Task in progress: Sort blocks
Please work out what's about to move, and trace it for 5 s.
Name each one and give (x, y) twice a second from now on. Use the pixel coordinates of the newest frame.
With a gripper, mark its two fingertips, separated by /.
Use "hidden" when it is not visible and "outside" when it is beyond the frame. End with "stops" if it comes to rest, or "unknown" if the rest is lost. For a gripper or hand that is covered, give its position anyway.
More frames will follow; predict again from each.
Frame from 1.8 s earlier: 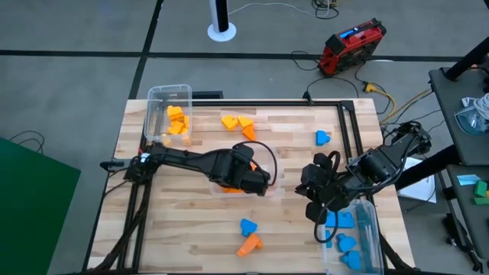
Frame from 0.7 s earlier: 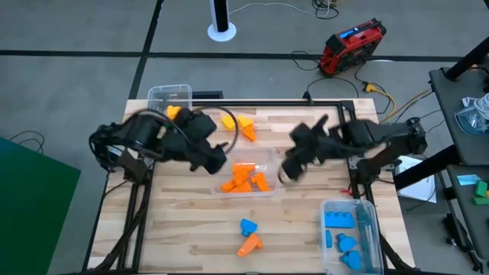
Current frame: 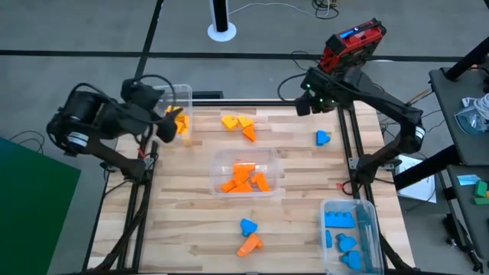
left gripper: (164, 92)/(183, 108) (153, 91)/(171, 106) (152, 87)/(173, 100) (152, 83)/(174, 94) (152, 81)/(174, 92) (151, 78)/(173, 89) (152, 77)/(173, 88) stops
right gripper: (316, 102)/(336, 99) (314, 128)/(336, 125) (314, 132)/(335, 129) (314, 136)/(333, 133) (314, 138)/(333, 135) (313, 139)/(331, 137) (313, 140)/(330, 138) (314, 139)/(329, 138) stops

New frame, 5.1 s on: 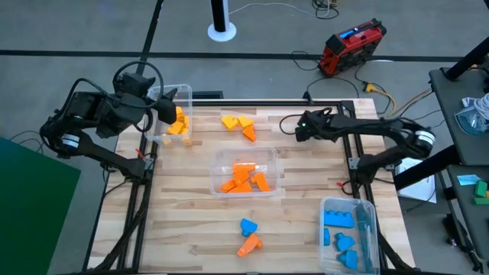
blue rounded block: hidden (296, 139) (333, 196) (347, 222) (347, 227) (346, 232) stops
left gripper: (156, 78)/(177, 89) (155, 77)/(176, 89) (155, 77)/(176, 90) (157, 81)/(178, 96) (162, 89)/(182, 105) (166, 96)/(185, 114) (174, 131)/(191, 147) (185, 175)/(199, 191) (201, 216)/(210, 235) (219, 234)/(229, 251) (233, 242)/(245, 258)
right gripper: (312, 136)/(325, 135) (295, 144)/(299, 134) (328, 199)/(338, 193) (332, 213)/(342, 206) (315, 201)/(321, 188) (298, 188)/(301, 169) (297, 172)/(310, 156) (298, 162)/(316, 148) (300, 165)/(311, 149) stops

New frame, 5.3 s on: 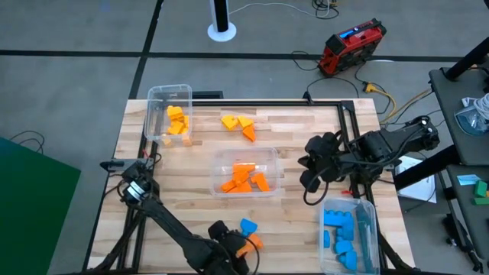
orange curved block: (250, 244) (250, 244) (250, 244) (250, 244) (251, 244) (247, 224) (243, 205) (239, 186) (235, 168) (230, 159) hidden
left gripper: (238, 241)/(248, 257) (239, 243)/(250, 257) (241, 243)/(252, 255) (242, 244)/(252, 253) (243, 243)/(252, 251) (239, 223)/(249, 230) (235, 202)/(245, 210) (231, 182)/(241, 190) (225, 164)/(235, 173) (224, 157)/(233, 164) (225, 156)/(235, 171)
right gripper: (298, 161)/(308, 145) (298, 161)/(308, 145) (298, 161)/(308, 145) (298, 161)/(308, 145) (298, 161)/(308, 145) (298, 161)/(308, 145) (297, 162)/(307, 146) (297, 162)/(307, 146) (293, 154)/(303, 139) (286, 137)/(299, 120) (287, 127)/(298, 108)

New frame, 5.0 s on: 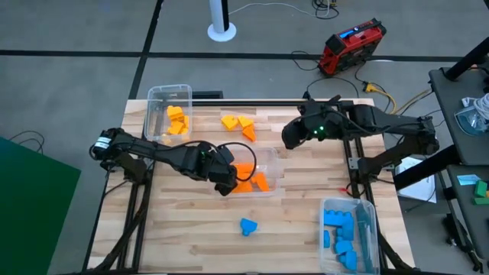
left gripper: (225, 156)/(235, 171) (228, 137)/(237, 153) (219, 116)/(226, 133) (207, 94)/(212, 112) (207, 86)/(208, 101) (205, 81)/(209, 93) (197, 74)/(204, 84) (194, 72)/(202, 81) stops
right gripper: (287, 127)/(298, 108) (289, 119)/(300, 99) (275, 115)/(289, 101) (258, 113)/(275, 106) (249, 111)/(268, 107) (247, 109)/(266, 104) (245, 107)/(265, 103) (244, 114)/(263, 110) (243, 122)/(260, 117) (246, 125)/(261, 120) (255, 116)/(266, 113)

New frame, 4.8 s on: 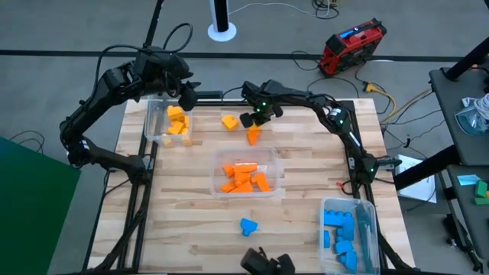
right gripper: (251, 125)/(261, 121) (261, 103)/(273, 101) (271, 82)/(284, 80) (274, 76)/(290, 73) (265, 93)/(284, 90) (257, 114)/(276, 110) (251, 120)/(270, 116) (247, 116)/(265, 112) (245, 115)/(264, 111) (246, 117)/(264, 112) (247, 121)/(264, 115)

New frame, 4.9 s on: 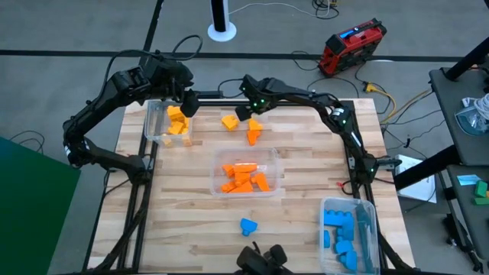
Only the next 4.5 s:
yellow wedge block: (254, 125) (258, 125) (261, 125) (249, 107) (228, 100) (202, 99) (186, 106) (183, 113) (184, 117) (183, 120)
left gripper: (193, 82)/(200, 92) (193, 82)/(200, 92) (193, 83)/(200, 93) (191, 79)/(198, 89) (179, 75)/(187, 85) (163, 70)/(171, 79) (154, 68)/(163, 77) stops
right gripper: (246, 119)/(264, 114) (251, 128)/(264, 120) (256, 128)/(265, 120) (244, 111)/(253, 103) (224, 104)/(231, 95) (197, 104)/(204, 94) (182, 111)/(190, 101) (178, 118)/(186, 108) (178, 121)/(183, 111) (178, 125)/(182, 113)

